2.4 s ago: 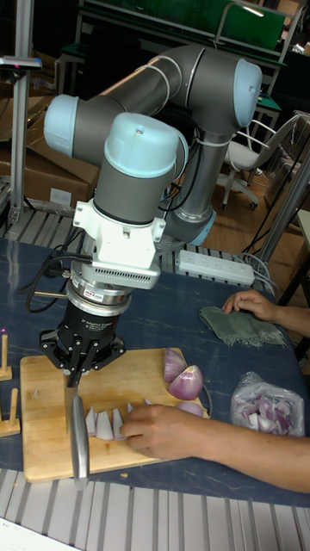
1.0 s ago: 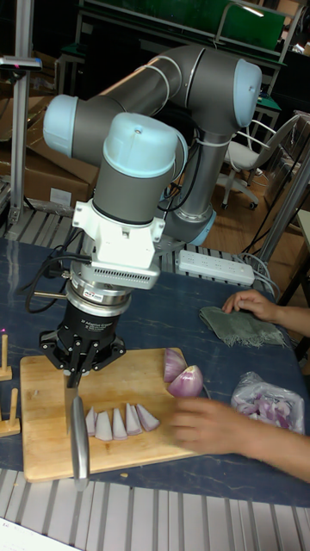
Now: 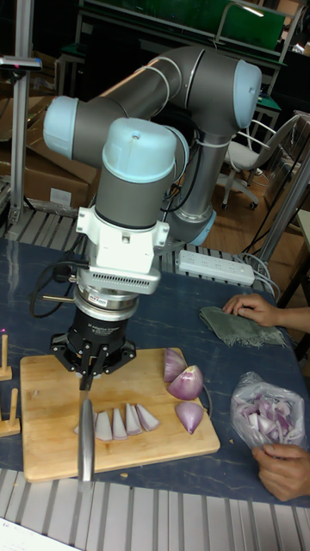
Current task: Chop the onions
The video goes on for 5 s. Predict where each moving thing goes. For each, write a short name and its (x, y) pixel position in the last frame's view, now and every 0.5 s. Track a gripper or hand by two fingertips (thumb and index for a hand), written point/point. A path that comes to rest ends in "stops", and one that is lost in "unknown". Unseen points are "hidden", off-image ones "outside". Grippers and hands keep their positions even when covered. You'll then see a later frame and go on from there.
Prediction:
steel kitchen knife: (86, 422) (88, 427) (88, 430) (87, 431) (86, 432) (84, 433) (82, 433) (82, 432) stops
black two-finger gripper: (82, 389)/(88, 389) (89, 395)/(95, 396) (92, 399)/(97, 400) (91, 401)/(96, 402) (90, 402)/(95, 404) (88, 403)/(94, 404) (87, 403)/(93, 404) (88, 402)/(94, 404) (89, 402)/(95, 403) (90, 401)/(96, 402) (88, 399)/(94, 400)

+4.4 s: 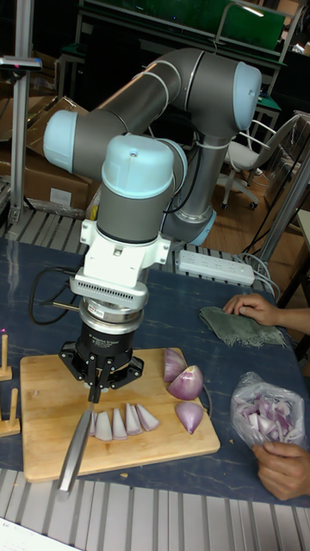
steel kitchen knife: (84, 431) (82, 430) (81, 429) (82, 430) (85, 434) (88, 437) (87, 439) (87, 443) (86, 447) (84, 446) (81, 443)
red onion wedge: (83, 424) (83, 424) (83, 424) (83, 424) (83, 424) (83, 424) (83, 424) (83, 425) (83, 426) (79, 431) (73, 437)
red onion wedge: (91, 422) (91, 422) (91, 422) (91, 422) (91, 422) (91, 422) (91, 422) (91, 423) (91, 424) (88, 428) (84, 432)
red onion wedge: (104, 427) (104, 427) (104, 427) (104, 427) (104, 427) (104, 427) (104, 427) (104, 428) (104, 428) (100, 433) (94, 438)
green fringed cloth: (241, 327) (241, 327) (241, 327) (241, 327) (241, 327) (240, 327) (234, 326) (232, 325) stops
black two-finger gripper: (91, 401)/(96, 402) (88, 399)/(94, 401) (86, 398)/(92, 399) (86, 398)/(91, 399) (88, 401)/(93, 402) (89, 404)/(95, 405) (89, 406)/(95, 407) (89, 410)/(95, 411) (89, 413)/(94, 414) (86, 412)/(91, 413) (82, 411)/(88, 412)
hand on the left: (240, 310)/(227, 313) (240, 309)/(227, 313) (241, 309)/(227, 313) (241, 307)/(227, 313) (242, 302)/(227, 312) (243, 298)/(227, 311) stops
hand on the right: (265, 444)/(254, 447) outside outside outside outside (255, 312)/(242, 320) (253, 316)/(241, 325) (253, 319)/(241, 326) (253, 321)/(241, 326) stops

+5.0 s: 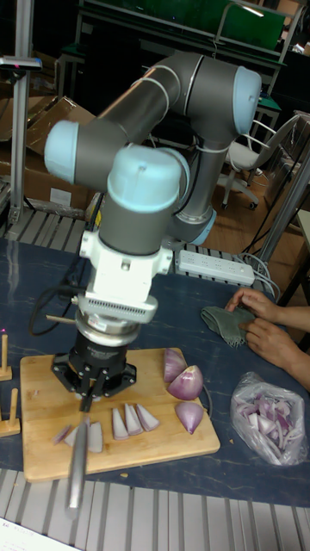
steel kitchen knife: (81, 443) (86, 442) (90, 440) (95, 437) (100, 431) (104, 428) (107, 426) (108, 427) (106, 432) (105, 438) (103, 450)
black two-finger gripper: (82, 411)/(88, 412) (85, 409)/(91, 410) (88, 408)/(94, 409) (92, 404)/(98, 405) (97, 399)/(102, 400) (100, 397)/(106, 397) (104, 394)/(109, 395) (104, 395)/(109, 396) (102, 399)/(107, 400) (99, 404)/(105, 405) (98, 414)/(103, 415)

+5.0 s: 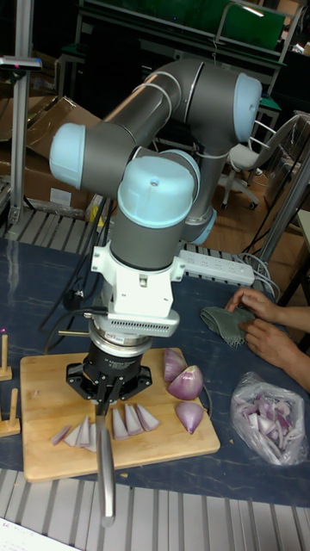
steel kitchen knife: (103, 450) (102, 456) (101, 458) (101, 461) (102, 460) (106, 447) (107, 428) (127, 421) (133, 429) (140, 437) (139, 443)
red onion wedge: (73, 437) (73, 437) (72, 437) (72, 437) (73, 437) (77, 432) stops
red onion wedge: (84, 432) (83, 433) (83, 433) (83, 433) (84, 432) (88, 427) stops
red onion wedge: (94, 438) (94, 439) (94, 439) (94, 440) (95, 439) (100, 432) stops
black two-finger gripper: (98, 414)/(103, 415) (97, 420)/(102, 420) (96, 422)/(102, 422) (96, 424)/(102, 424) (97, 423)/(103, 424) (102, 413)/(107, 413) (100, 396)/(105, 397) (118, 393)/(123, 393) (123, 401)/(129, 401) (129, 410)/(134, 409) (128, 415)/(133, 414)

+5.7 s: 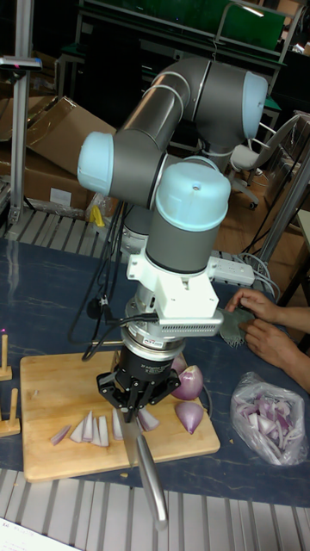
steel kitchen knife: (138, 450) (138, 453) (137, 456) (136, 455) (131, 435) (137, 426) (148, 430) (154, 438) (154, 443) (154, 448) (154, 449)
red onion wedge: (119, 425) (119, 426) (119, 427) (116, 422) (104, 393) (99, 382) stops
black two-finger gripper: (126, 422)/(131, 421) (126, 425)/(131, 424) (125, 428)/(131, 427) (124, 426)/(129, 426) (119, 409)/(124, 408) (125, 398)/(131, 398) (136, 402)/(141, 402) (140, 410)/(146, 410) (140, 415)/(146, 415) (140, 421)/(145, 420) (141, 421)/(146, 420)

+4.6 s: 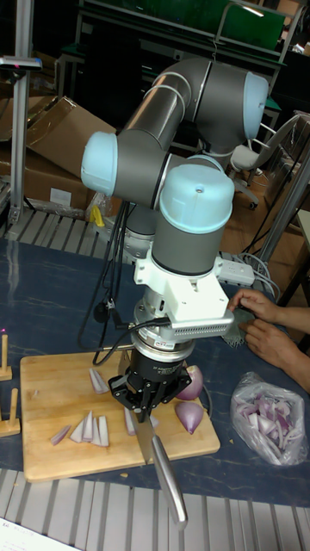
steel kitchen knife: (154, 449) (154, 449) (152, 447) (147, 446) (144, 445) (146, 449) (146, 447) (144, 439) (150, 437) (154, 437) (152, 438)
black two-finger gripper: (140, 422)/(145, 421) (141, 421)/(146, 420) (139, 420)/(144, 419) (134, 419)/(139, 418) (130, 418)/(136, 418) (133, 422)/(138, 421) (133, 420)/(139, 419) (132, 412)/(137, 411) (137, 411)/(142, 410) stops

